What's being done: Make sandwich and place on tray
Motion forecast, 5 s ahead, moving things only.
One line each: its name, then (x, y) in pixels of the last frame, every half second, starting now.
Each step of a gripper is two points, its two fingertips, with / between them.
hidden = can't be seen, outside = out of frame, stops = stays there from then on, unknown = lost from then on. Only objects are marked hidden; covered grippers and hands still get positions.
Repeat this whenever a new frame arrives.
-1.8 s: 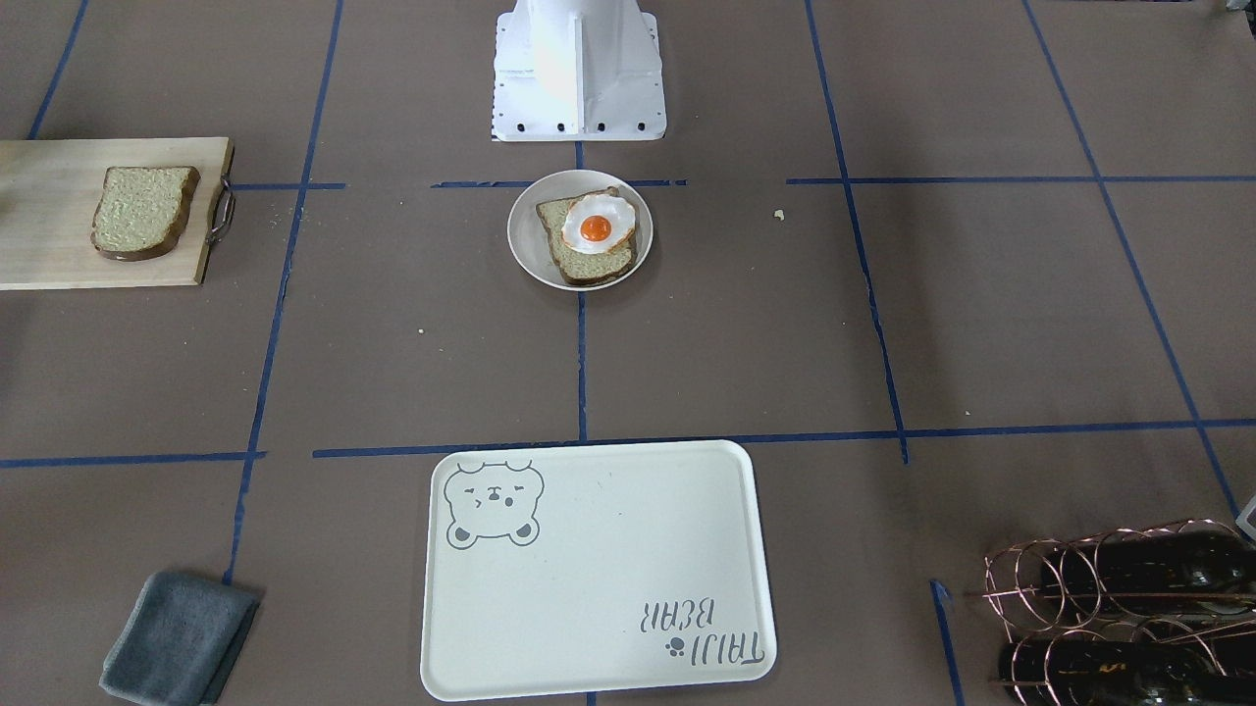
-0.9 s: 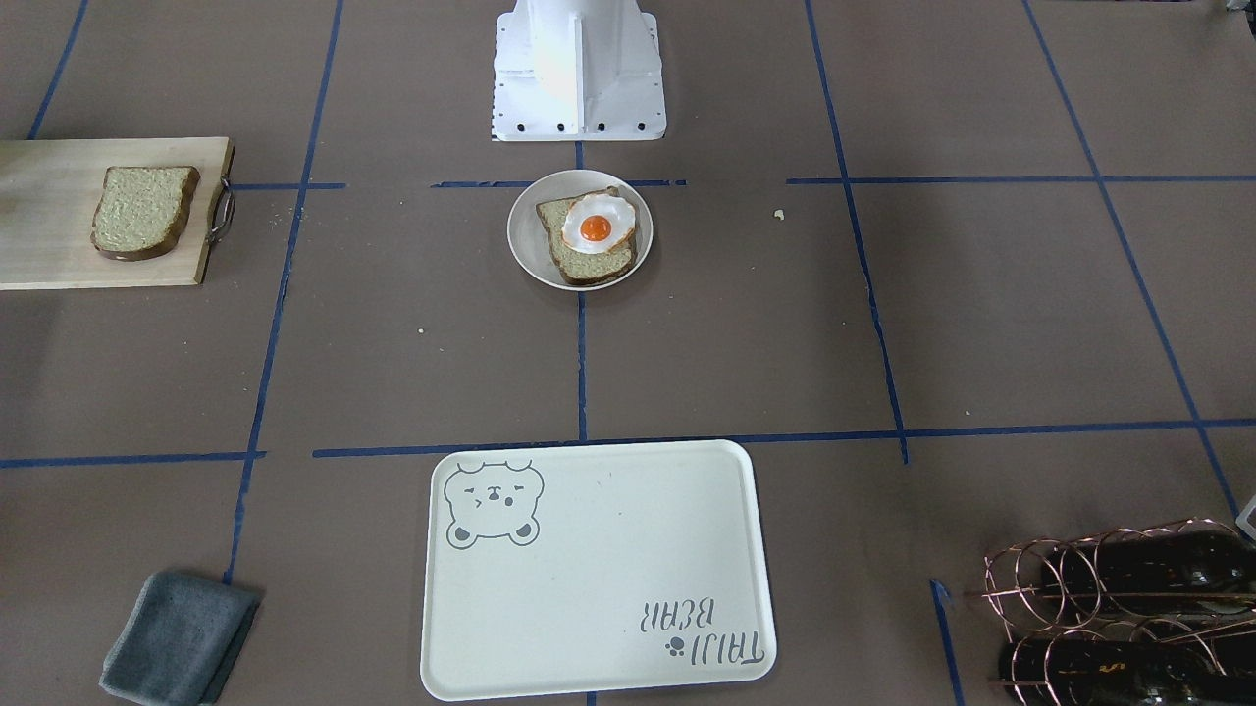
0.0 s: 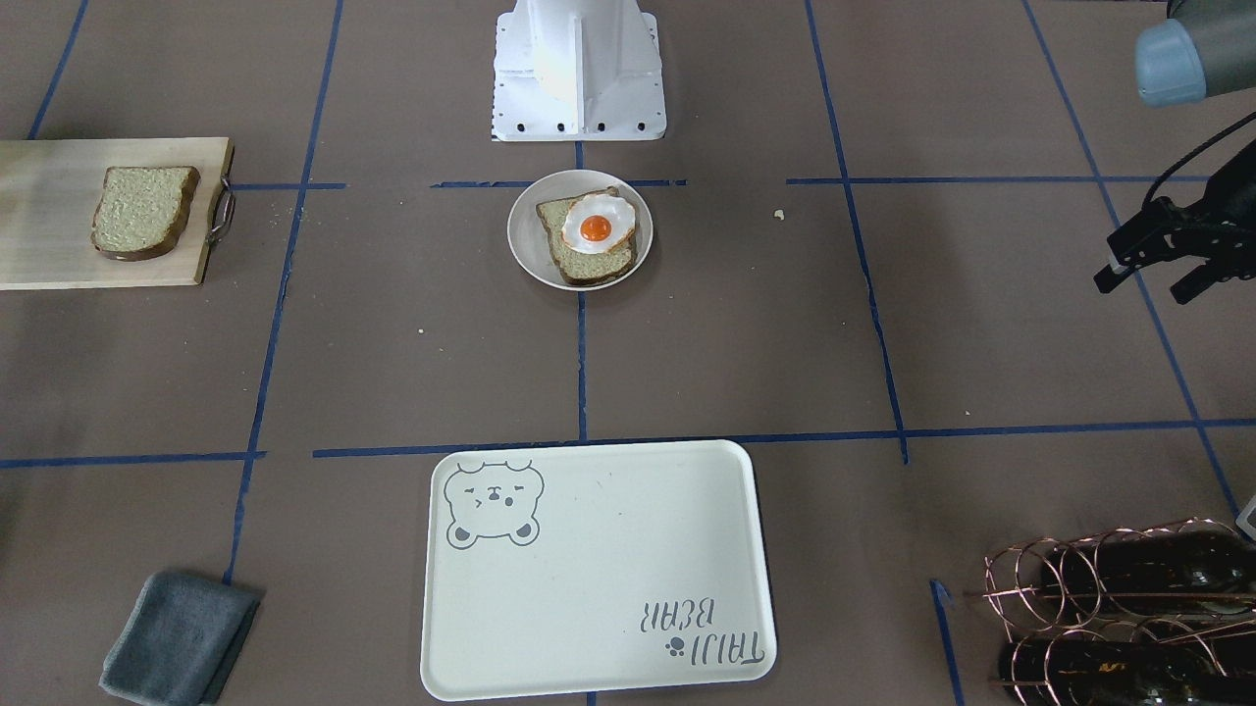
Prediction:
plain bread slice: (143, 210) (143, 210) (143, 210) (143, 210) (143, 210) (143, 210) (157, 208) (173, 205) (226, 204) (302, 205) (378, 206)
robot's left gripper: (1174, 298)/(1103, 288) (1038, 292)/(977, 283) (963, 285)/(905, 278) (947, 285)/(888, 278) (944, 287)/(886, 280) (945, 288)/(886, 282) (946, 290)/(888, 284) (948, 292)/(889, 286) (949, 294)/(891, 289) stops
robot's right gripper: outside (36, 229)/outside (100, 221)/(37, 225) (131, 215)/(73, 219) (130, 209)/(82, 212) (124, 211)/(96, 212) (113, 212)/(110, 212) (127, 206)/(124, 207) (141, 184)/(139, 184) (195, 184)/(194, 185) (314, 195)/(313, 196)

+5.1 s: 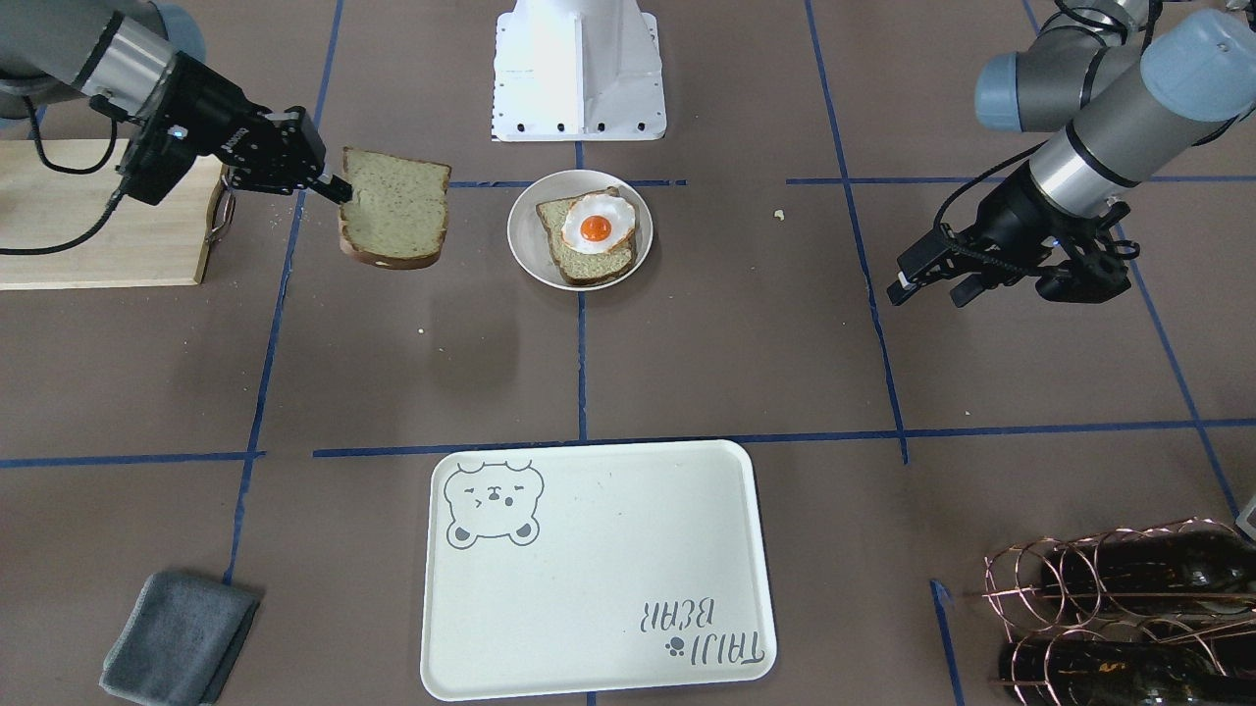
plain bread slice: (395, 206) (483, 201) (571, 196) (594, 203) (593, 216) (588, 217) (584, 219) stops
robot's left gripper: (952, 302)/(894, 299) (954, 307)/(897, 306) (958, 314)/(901, 314) (961, 322)/(905, 322) (957, 321)/(901, 321) (889, 311)/(833, 311) (785, 276)/(734, 278) (708, 243)/(673, 246) (676, 223)/(647, 225) (660, 216)/(635, 218) (648, 214)/(628, 216)
robot's right gripper: (348, 197)/(347, 198) (487, 184)/(486, 185) (549, 182)/(548, 183) (561, 194)/(559, 195) (555, 207)/(548, 211) (551, 216)/(506, 232) (492, 230)/(426, 236) (422, 236)/(346, 239) (384, 243)/(306, 247) (364, 246)/(285, 250) (356, 246)/(277, 250)

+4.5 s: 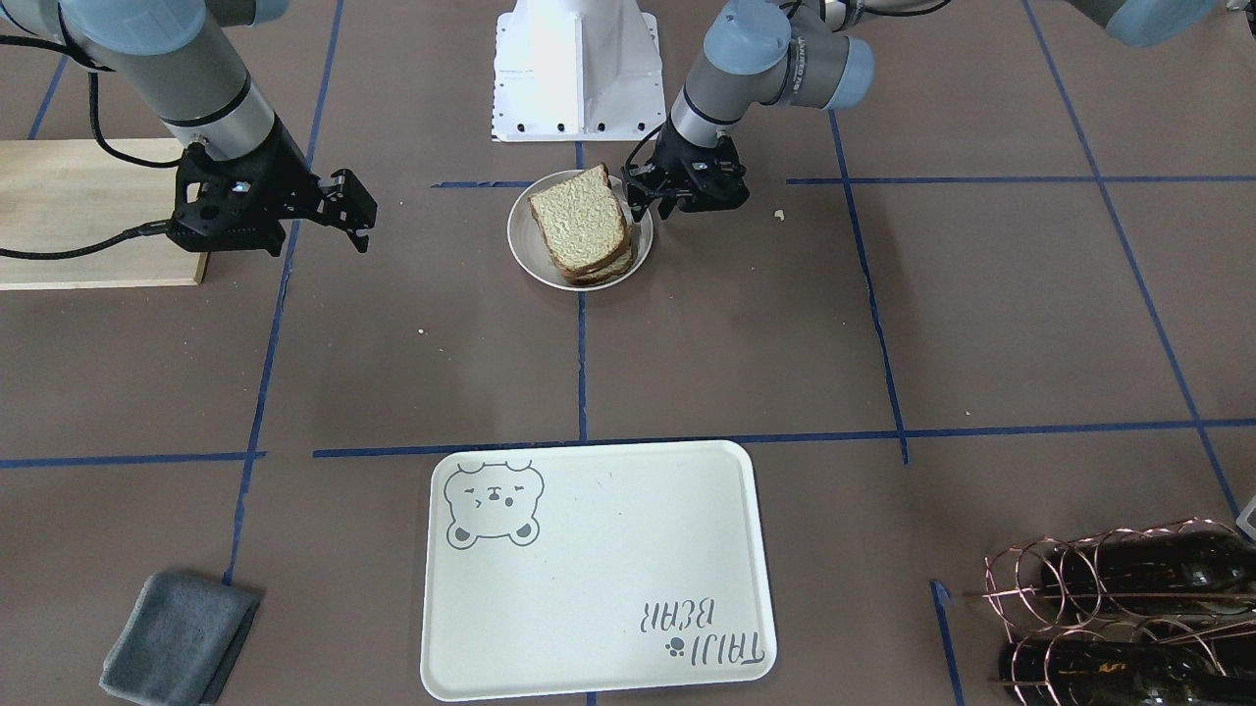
plain bread slice: (581, 220) (576, 219) (571, 218) (558, 212) (544, 204) (567, 266) (575, 354) (584, 432) (592, 488) (600, 544) (604, 582)
round white plate: (579, 229) (575, 229) (572, 229) (560, 223) (546, 214) (567, 274) (577, 360) (588, 435) (592, 488) (596, 540) (599, 575)
bread slice with egg topping: (587, 237) (582, 236) (578, 236) (566, 230) (551, 222) (575, 282) (585, 367) (595, 441) (599, 491) (602, 540) (605, 573)
robot's left gripper: (659, 216)/(634, 217) (648, 215)/(627, 216) (636, 214)/(630, 214) (615, 201)/(612, 201) (602, 190)/(599, 190) (637, 253)/(635, 253) (647, 328)/(645, 329) (653, 392)/(650, 393) (647, 457)/(645, 459) (647, 492)/(646, 494) (664, 476)/(650, 489)
robot's right gripper: (363, 246)/(284, 250) (356, 245)/(277, 250) (342, 243)/(263, 247) (279, 253)/(196, 261) (174, 264)/(83, 275) (9, 274)/outside outside outside stops

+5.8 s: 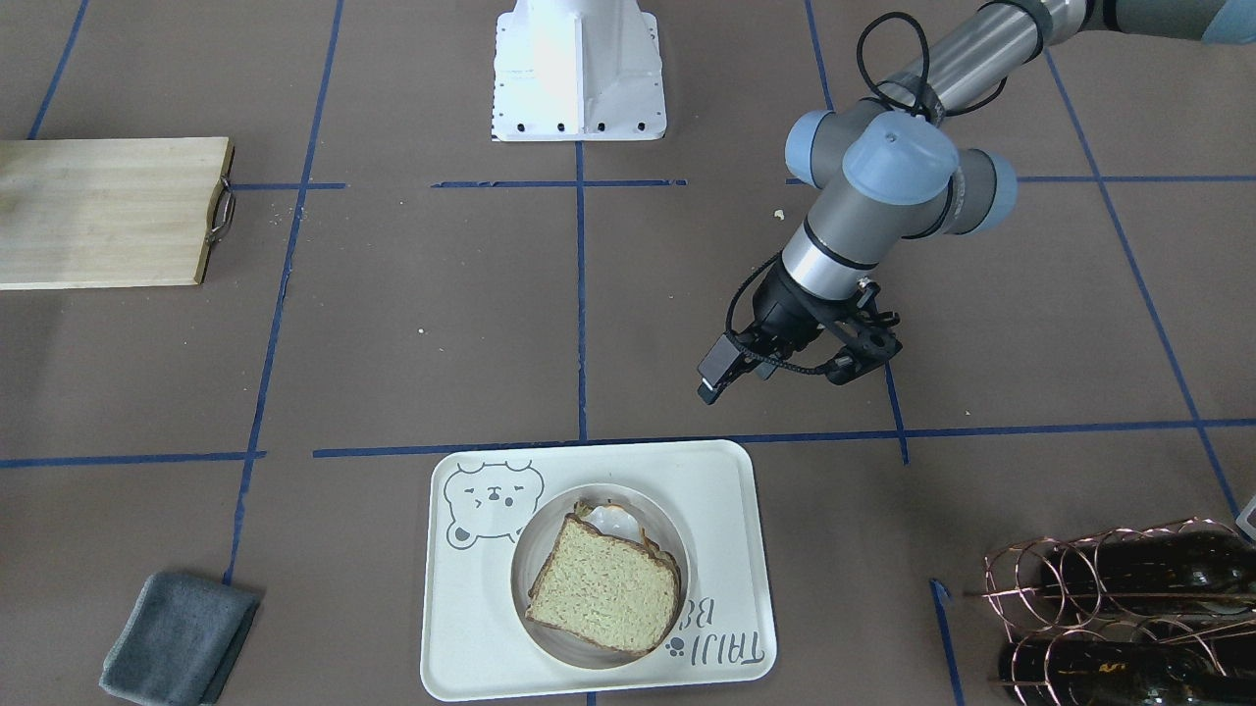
robot's left gripper: (758, 377)/(707, 398) (846, 337)/(783, 349) (1002, 347)/(925, 353) (1188, 325)/(1105, 322) outside/(1249, 271) outside stops

